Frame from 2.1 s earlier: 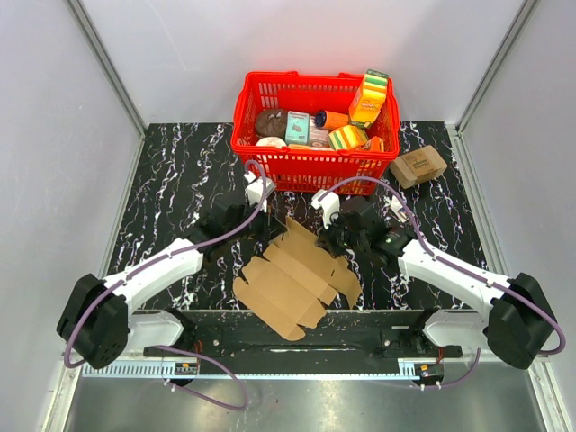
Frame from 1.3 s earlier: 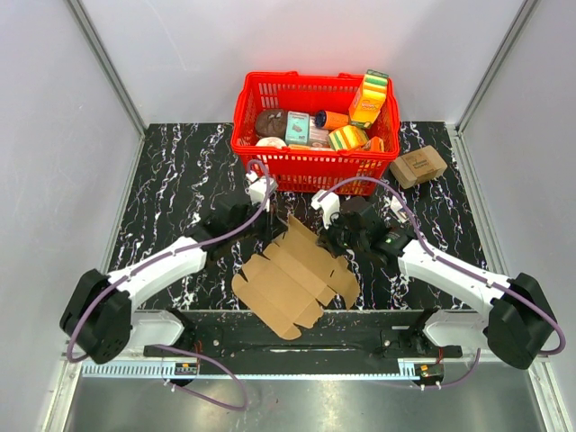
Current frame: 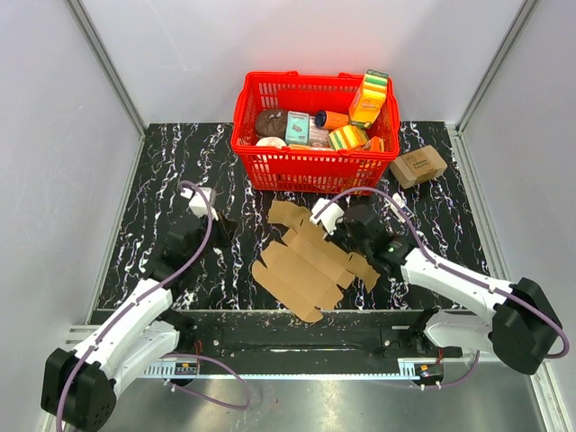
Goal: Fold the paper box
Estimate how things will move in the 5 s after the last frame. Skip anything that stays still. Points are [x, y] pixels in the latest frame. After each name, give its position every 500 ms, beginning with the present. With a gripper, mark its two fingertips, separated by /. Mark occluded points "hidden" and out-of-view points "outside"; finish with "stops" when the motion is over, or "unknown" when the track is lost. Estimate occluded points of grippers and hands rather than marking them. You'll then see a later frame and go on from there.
brown cardboard box blank: [311, 260] [312, 262] [312, 262] [312, 264] [311, 266] [309, 268] [309, 268] [309, 270] stops
left gripper: [238, 223]/[229, 246] [241, 218]/[234, 243] [241, 209]/[232, 231] [256, 204]/[241, 221] [269, 205]/[253, 220] [282, 206]/[265, 219] [285, 213]/[267, 227] [284, 222]/[267, 236] [287, 232]/[267, 244] [289, 233]/[267, 246] [290, 235]/[267, 249]
right gripper: [325, 238]/[346, 252] [328, 250]/[347, 260] [321, 262]/[341, 266] [320, 269]/[340, 265] [319, 271]/[339, 263] [318, 272]/[339, 261] [318, 273]/[338, 259] [318, 273]/[338, 258] stops

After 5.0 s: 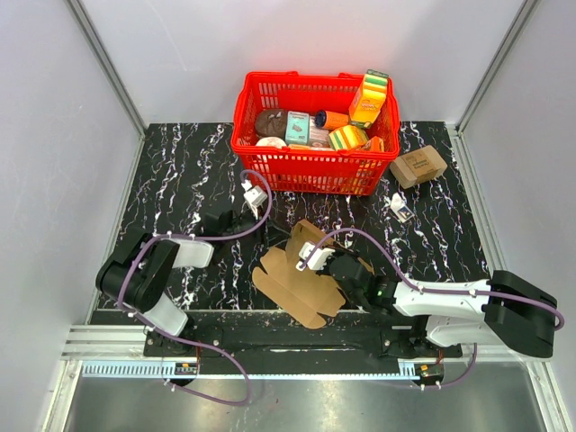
left gripper: [290, 235]/[267, 248] [292, 242]/[268, 254] [293, 243]/[271, 255] [292, 250]/[268, 261] [289, 256]/[265, 268] [290, 259]/[266, 271] [291, 260]/[268, 274] [292, 260]/[270, 275] [294, 257]/[273, 273] [293, 252]/[275, 270] [291, 247]/[276, 269]
right gripper: [318, 274]/[337, 255] [318, 274]/[337, 254] [316, 274]/[334, 253] [313, 278]/[330, 255] [310, 283]/[325, 257] [308, 287]/[324, 257] [307, 291]/[324, 257] [306, 294]/[324, 258] stops

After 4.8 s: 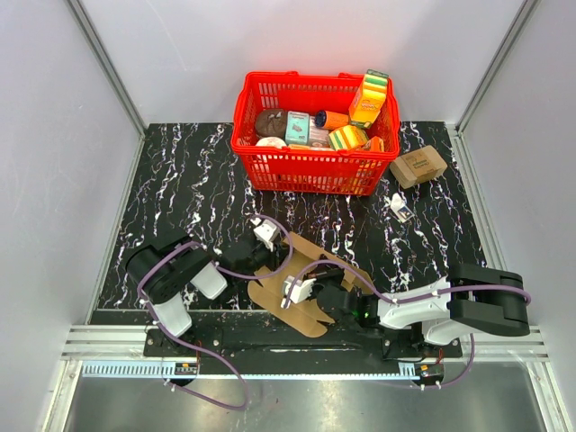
left gripper: [291, 248]/[275, 269] [291, 246]/[278, 268] [291, 245]/[279, 268] [292, 244]/[279, 268] [292, 244]/[280, 267] [292, 237]/[282, 260] [294, 240]/[283, 264] [295, 243]/[284, 266] [295, 245]/[285, 268] [289, 247]/[280, 270] [274, 247]/[268, 269]
right gripper: [306, 296]/[323, 258] [304, 297]/[320, 261] [308, 282]/[323, 269] [312, 266]/[326, 277] [323, 236]/[334, 259] [308, 239]/[323, 257] [306, 239]/[321, 257] stops

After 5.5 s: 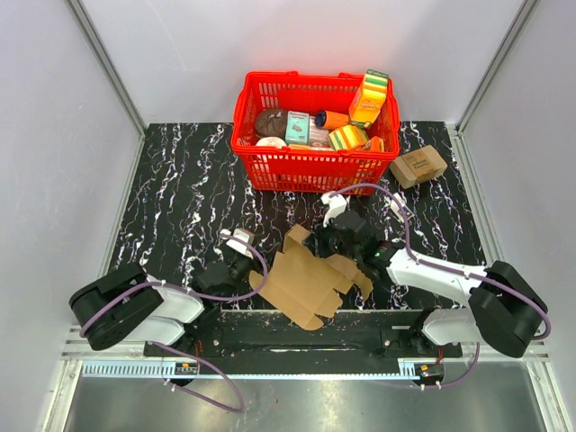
left gripper: [258, 247]/[255, 268] [270, 235]/[263, 262] [274, 231]/[265, 259] [273, 231]/[265, 259] [272, 231]/[265, 259] [272, 231]/[265, 259] [272, 232]/[265, 260] [271, 234]/[264, 261] [273, 222]/[263, 253] [282, 214]/[268, 242] [298, 213]/[284, 234]
right gripper: [302, 241]/[318, 257] [311, 234]/[323, 252] [308, 231]/[320, 248] [302, 229]/[314, 245] [297, 229]/[311, 245] [293, 232]/[308, 247] [292, 233]/[308, 247] [296, 230]/[310, 245] [325, 219]/[334, 238] [360, 247]/[367, 265] [362, 255]/[368, 273]

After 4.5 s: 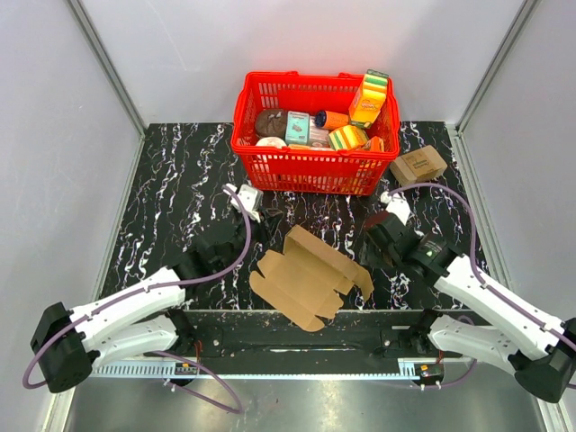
brown cardboard box blank: [309, 277] [308, 277] [308, 277] [307, 277] [305, 273] [304, 271] [303, 268] stops
left gripper: [283, 213]/[268, 241] [299, 213]/[285, 233] [316, 213]/[301, 225] [327, 215]/[312, 222] [322, 219]/[308, 227] [313, 220]/[298, 228] [305, 221]/[291, 228] [292, 225]/[283, 232] [283, 225]/[272, 232] [274, 220]/[264, 228] [275, 220]/[265, 229]
right gripper: [363, 249]/[369, 266] [362, 255]/[368, 273] [361, 261]/[367, 280] [359, 264]/[365, 284] [355, 256]/[362, 277] [347, 243]/[355, 264] [340, 232]/[349, 252] [336, 227]/[344, 247] [335, 224]/[345, 243] [340, 228]/[348, 245] [342, 229]/[347, 246]

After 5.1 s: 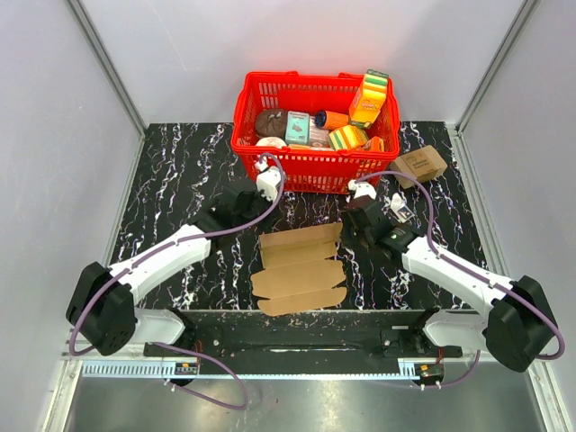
left gripper: [276, 220]/[266, 230] [282, 229]/[269, 242] [285, 236]/[271, 250] [286, 238]/[271, 253] stops
right gripper: [342, 229]/[347, 247] [339, 226]/[344, 244] [337, 225]/[342, 242] [336, 226]/[341, 242] [333, 227]/[339, 243] [330, 229]/[337, 244] [329, 232]/[338, 244] [325, 235]/[337, 246] stops

